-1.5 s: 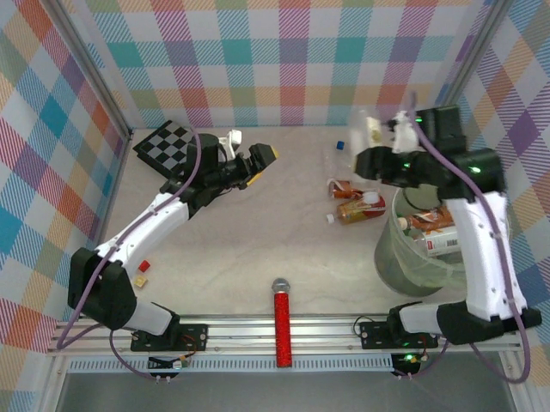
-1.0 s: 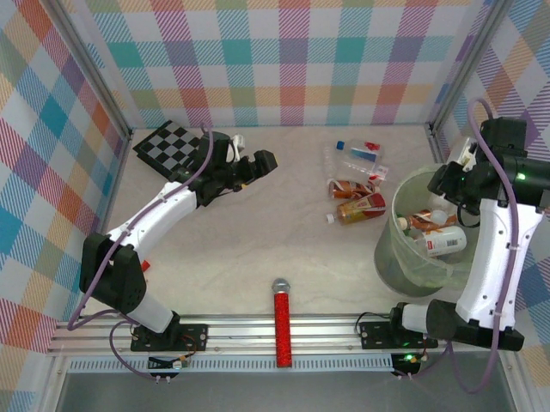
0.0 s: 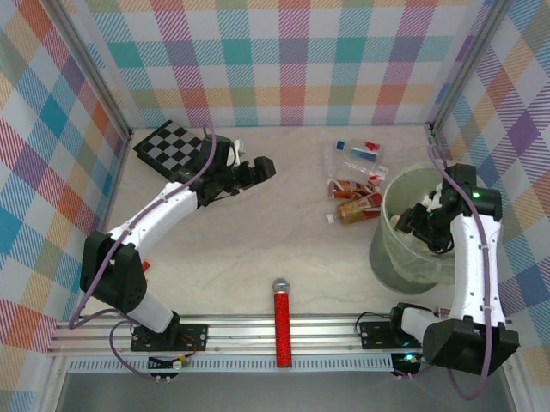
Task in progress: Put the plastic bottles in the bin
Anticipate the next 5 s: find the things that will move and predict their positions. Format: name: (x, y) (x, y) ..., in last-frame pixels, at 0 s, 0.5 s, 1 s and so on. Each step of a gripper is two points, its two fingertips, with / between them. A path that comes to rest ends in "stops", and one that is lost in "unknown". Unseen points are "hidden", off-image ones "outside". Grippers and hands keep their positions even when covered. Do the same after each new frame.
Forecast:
green bin with plastic liner: (428, 227) (370, 214) (313, 202) (261, 195) (244, 194) (247, 195) stops
clear square bottle with cream label: (425, 210) (365, 202) (304, 194) (248, 190) (228, 189) (232, 192) stops
clear unlabelled bottle: (330, 165) hidden hidden (330, 161) (330, 161) hidden hidden hidden (328, 156) (327, 156) (321, 157)
brown bottle with cream cap: (421, 218) (363, 209) (306, 201) (254, 196) (235, 195) stops
robot's left gripper: (251, 181)/(273, 171) (223, 192)/(242, 178) (201, 194)/(218, 177) (164, 194)/(177, 173) (159, 189)/(172, 168) (170, 183)/(187, 165) (184, 185)/(204, 172) (187, 189)/(208, 179) stops
robot's right gripper: (401, 231)/(418, 241) (357, 228)/(373, 234) (300, 219)/(316, 221) (230, 212)/(244, 211) (232, 212)/(251, 208) (251, 181)/(278, 173) (328, 147)/(355, 149) (329, 157)/(348, 158) (317, 153)/(336, 155) (315, 150)/(333, 152) (309, 164)/(326, 165)

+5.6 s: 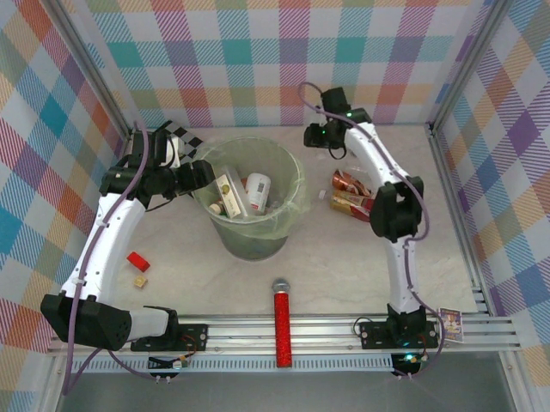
clear unlabelled bottle: (318, 137) (300, 127) (254, 161) (246, 177) (245, 180) (250, 177) (253, 186) (263, 193) stops
robot's left gripper: (188, 185)/(211, 176) (191, 184)/(208, 177) (196, 183)/(207, 178) (196, 183)/(207, 178) stops
robot's right gripper: (309, 142)/(322, 142) (298, 128)/(312, 127) (240, 175)/(253, 170) (240, 191)/(257, 186) (234, 190)/(257, 183) (232, 174)/(253, 165) (230, 183)/(245, 176) (234, 170)/(265, 158) (330, 155)/(360, 164) (378, 173)/(394, 200) (389, 177)/(389, 204)

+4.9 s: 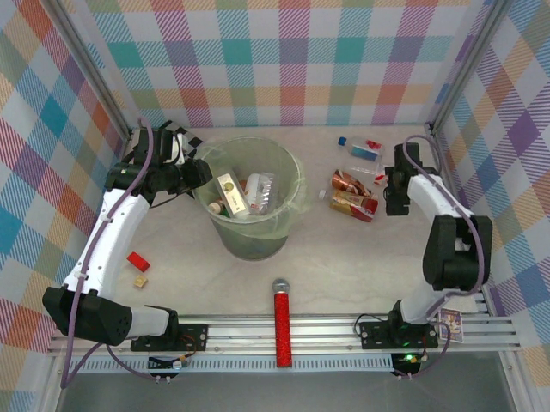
clear bottle with red and white label: (377, 174) (376, 172) (383, 162) (389, 153) (361, 153) (311, 159) (260, 166) (244, 173) (251, 180) (253, 183) (254, 184)
robot's right gripper: (391, 179)/(393, 207) (387, 164)/(386, 189) (387, 166)/(386, 183) (401, 145)/(401, 160) (378, 115)/(384, 127) (267, 132)/(278, 135) (232, 169)/(244, 169) (230, 170)/(253, 170) (243, 156)/(259, 152) (240, 172)/(254, 168) (288, 143)/(307, 142)

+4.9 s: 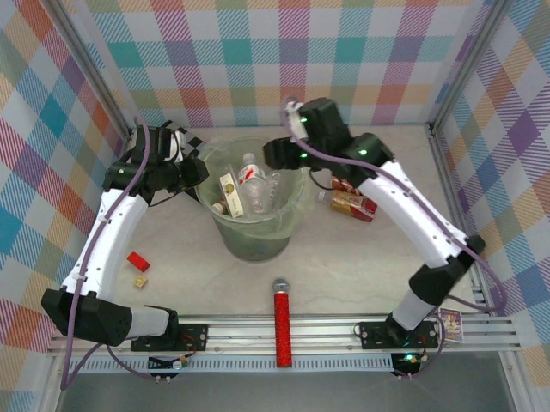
robot's right gripper: (268, 152)/(287, 148) (354, 139)/(370, 155) (370, 149)/(372, 174) (369, 145)/(367, 169) (370, 147)/(368, 161) (389, 135)/(387, 149) (381, 135)/(379, 157) (377, 136)/(375, 156) (378, 142)/(378, 157) (389, 150)/(391, 170) (379, 138)/(378, 164)

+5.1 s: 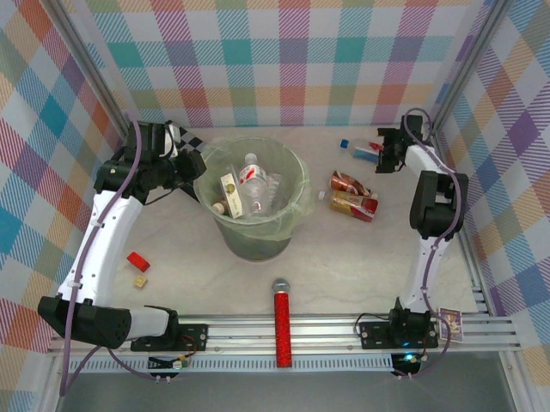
blue-capped water bottle: (363, 149) (362, 148) (361, 151) (370, 150) (345, 114) (292, 139) (282, 167) (279, 181) (281, 185) (283, 189) (283, 190)
robot's left gripper: (196, 170)/(203, 167) (193, 170)/(201, 166) (192, 168)/(200, 164) (192, 168)/(200, 164) (198, 177)/(204, 174) (202, 179)/(205, 177) stops
robot's right gripper: (377, 138)/(376, 164) (370, 136)/(369, 160) (370, 146)/(369, 161) (381, 143)/(380, 157) (354, 98)/(361, 110) (286, 127)/(299, 127) (263, 162)/(276, 158) (259, 174)/(283, 167) (270, 161)/(289, 155) (266, 171)/(278, 168) (262, 158)/(274, 155)

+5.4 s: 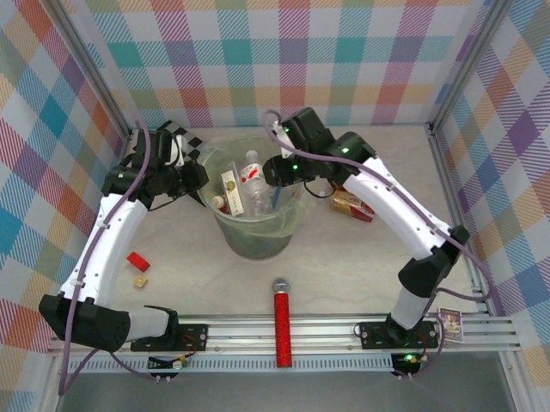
amber bottle with red and gold label: (351, 204) (351, 204) (351, 204) (351, 204) (351, 204) (349, 203) (353, 192) (359, 178) (316, 176) (273, 175) (238, 173)
robot's right gripper: (267, 175)/(278, 173) (259, 176)/(272, 172) (328, 166)/(348, 169) (354, 182)/(375, 207) (363, 192)/(367, 222) (361, 196)/(364, 224) (359, 196)/(362, 214) (373, 166)/(381, 184) (316, 125)/(332, 131) (228, 158)/(245, 154) (227, 161)/(251, 154)

